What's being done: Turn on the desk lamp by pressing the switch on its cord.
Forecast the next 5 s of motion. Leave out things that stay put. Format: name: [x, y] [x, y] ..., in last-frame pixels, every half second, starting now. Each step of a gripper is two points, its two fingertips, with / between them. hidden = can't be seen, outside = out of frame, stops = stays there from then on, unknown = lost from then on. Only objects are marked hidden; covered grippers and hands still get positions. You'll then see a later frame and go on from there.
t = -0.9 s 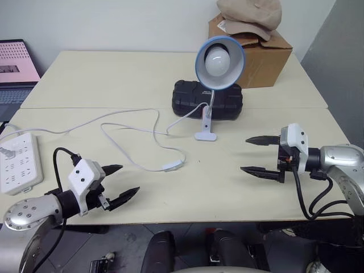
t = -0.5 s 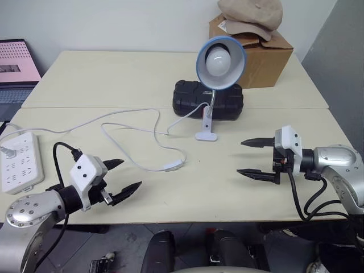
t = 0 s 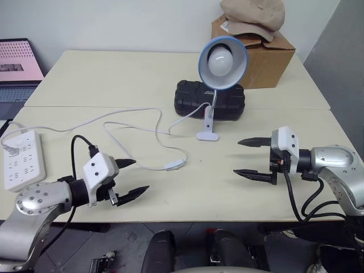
white inline cord switch: [175, 165] [175, 165] [175, 165] [176, 163] [179, 163] [180, 163] [181, 163] [181, 163] [181, 162] [177, 160] [172, 157]
left gripper: [136, 161]/[150, 186] [159, 155]/[168, 178] [166, 160]/[171, 178] [170, 164]/[173, 170] [173, 163]/[175, 169] [175, 162]/[177, 168] [175, 162]/[178, 169] [176, 162]/[178, 169] [175, 162]/[177, 168] [171, 160]/[174, 166] [163, 157]/[168, 166]
right gripper: [237, 143]/[233, 171] [236, 148]/[230, 176] [237, 150]/[230, 179] [237, 150]/[230, 178] [191, 139]/[188, 170] [176, 152]/[177, 180] [179, 155]/[180, 173] [182, 156]/[183, 169] [184, 150]/[185, 172] [194, 146]/[194, 174] [206, 146]/[202, 174]

